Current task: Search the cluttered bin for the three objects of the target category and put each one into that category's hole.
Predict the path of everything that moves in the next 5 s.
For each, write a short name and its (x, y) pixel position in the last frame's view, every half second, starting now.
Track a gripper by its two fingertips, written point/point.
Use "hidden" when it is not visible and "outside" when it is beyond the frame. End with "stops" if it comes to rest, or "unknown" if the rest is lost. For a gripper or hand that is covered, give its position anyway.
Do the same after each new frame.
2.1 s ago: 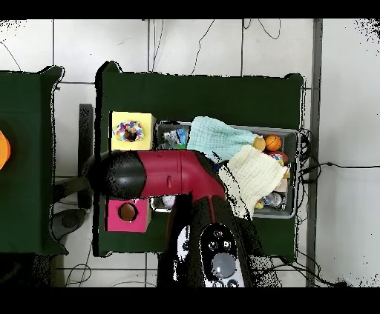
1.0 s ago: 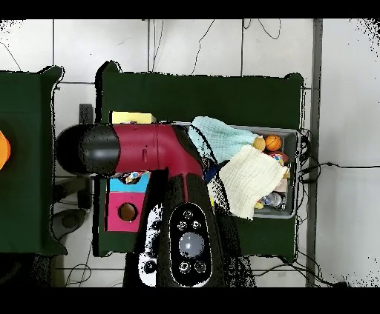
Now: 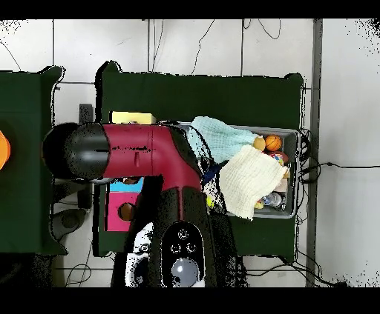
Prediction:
gripper: (119, 150)/(119, 150) (109, 157)/(109, 157) (106, 155)/(106, 155) (110, 148)/(110, 148) (117, 134)/(117, 134) (122, 120)/(122, 120) (127, 110)/(127, 110) (139, 109)/(139, 109) (142, 107)/(142, 107) (128, 112)/(128, 112) (108, 122)/(108, 122)

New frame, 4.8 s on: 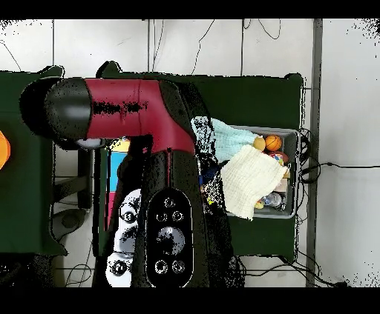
polka-dot wrapped package: hidden (115, 119) (123, 127) (128, 138) (132, 142) (137, 141) (140, 139) (139, 140) (136, 140) (143, 137) (159, 134)
gripper: (117, 119)/(117, 119) (103, 124)/(103, 124) (110, 130)/(110, 130) (116, 142)/(116, 142) (119, 141)/(119, 141) (129, 135)/(129, 135) (143, 135)/(143, 135) (138, 137)/(138, 137) (128, 134)/(128, 134) (149, 130)/(149, 130) (172, 131)/(172, 131)

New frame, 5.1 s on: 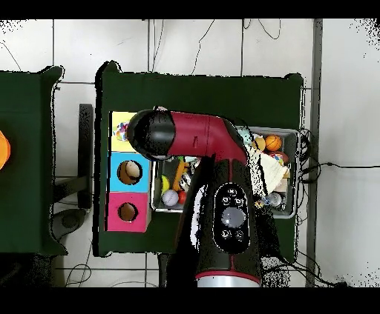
polka-dot wrapped package: (162, 134) (154, 135) (141, 139) (135, 141) (134, 139) (128, 139) (126, 139) (127, 139) (129, 140) (128, 140) (119, 139)
gripper: (173, 133)/(173, 133) (159, 137)/(159, 137) (144, 145)/(144, 145) (140, 144)/(140, 144) (136, 146)/(136, 146) (128, 146)/(128, 146) (124, 144)/(124, 144) (126, 143)/(126, 143) (129, 140)/(129, 140) (127, 140)/(127, 140) (117, 146)/(117, 146)

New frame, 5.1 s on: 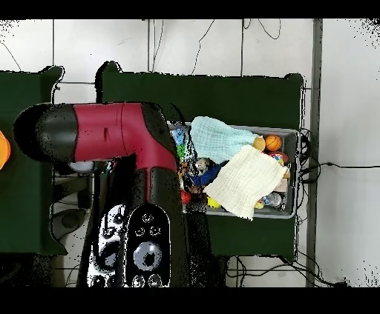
polka-dot wrapped package: (117, 139) (113, 139) (111, 140) (113, 139) (118, 137) (123, 134) (126, 133) (133, 132) (144, 132) (148, 132) (143, 131)
gripper: (115, 146)/(115, 146) (110, 143)/(110, 143) (107, 143)/(107, 143) (109, 142)/(109, 142) (114, 132)/(114, 132) (118, 127)/(118, 127) (120, 129)/(120, 129) (126, 128)/(126, 128) (140, 129)/(140, 129) (142, 130)/(142, 130) (130, 138)/(130, 138)

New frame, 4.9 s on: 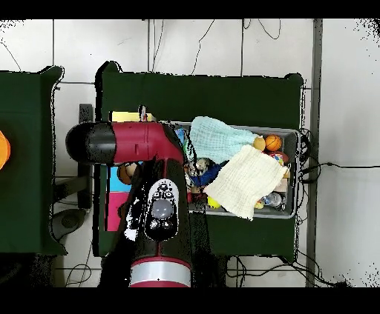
polka-dot wrapped package: (144, 132) (141, 131) (140, 132) (137, 129) (132, 129) stops
gripper: (132, 137)/(132, 137) (129, 140)/(129, 140) (140, 138)/(140, 138) (137, 131)/(137, 131) (129, 131)/(129, 131) (129, 131)/(129, 131) (130, 132)/(130, 132) (132, 132)/(132, 132) (132, 132)/(132, 132) (130, 131)/(138, 133) (131, 131)/(139, 133)

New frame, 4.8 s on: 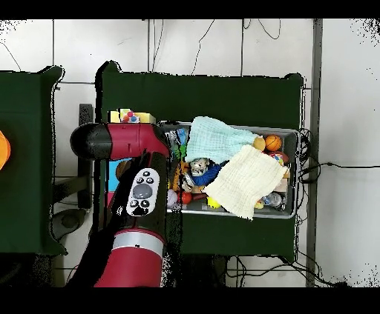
gripper: (130, 131)/(138, 133) (131, 131)/(139, 133) (136, 133)/(136, 133) (136, 133)/(136, 133) (132, 133)/(132, 133) (126, 130)/(126, 130) (130, 128)/(130, 128) (138, 135)/(138, 135) (135, 145)/(135, 145) (134, 149)/(134, 149) (140, 145)/(140, 145)

